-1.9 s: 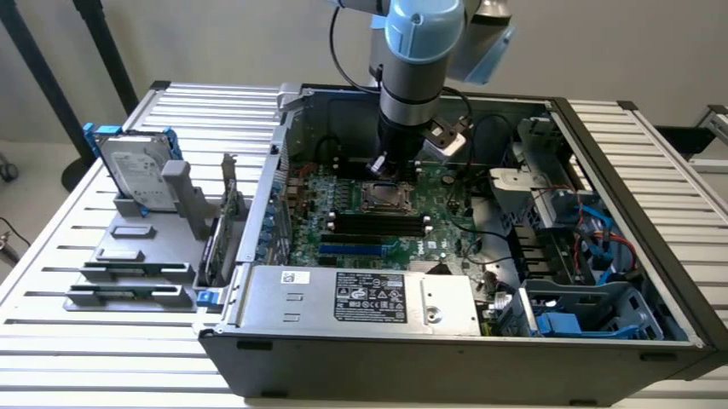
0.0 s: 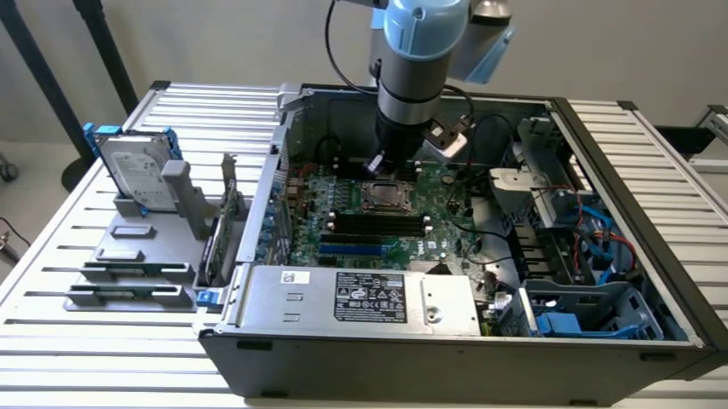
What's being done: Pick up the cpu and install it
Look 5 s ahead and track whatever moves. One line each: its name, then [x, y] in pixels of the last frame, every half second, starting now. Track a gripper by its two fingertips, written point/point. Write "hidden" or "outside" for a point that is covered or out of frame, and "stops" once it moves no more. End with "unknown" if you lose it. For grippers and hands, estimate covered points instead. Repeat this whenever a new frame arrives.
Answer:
gripper: [392, 177]/[392, 177] [389, 178]/[390, 178] [385, 180]/[385, 180] [382, 182]/[382, 181] [379, 182]/[380, 182] [377, 183]/[378, 183] [375, 184]/[376, 184] [373, 186]/[374, 186] [371, 188]/[371, 188] stops

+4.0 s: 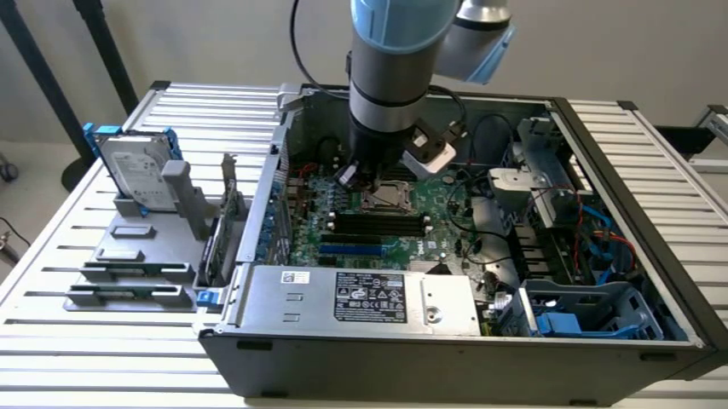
gripper: [371, 188]/[371, 188] [368, 189]/[368, 189] [367, 190]/[368, 190] [367, 192]/[367, 192] [367, 195]/[367, 195] [365, 199]/[366, 198] [363, 201]/[363, 201] stops

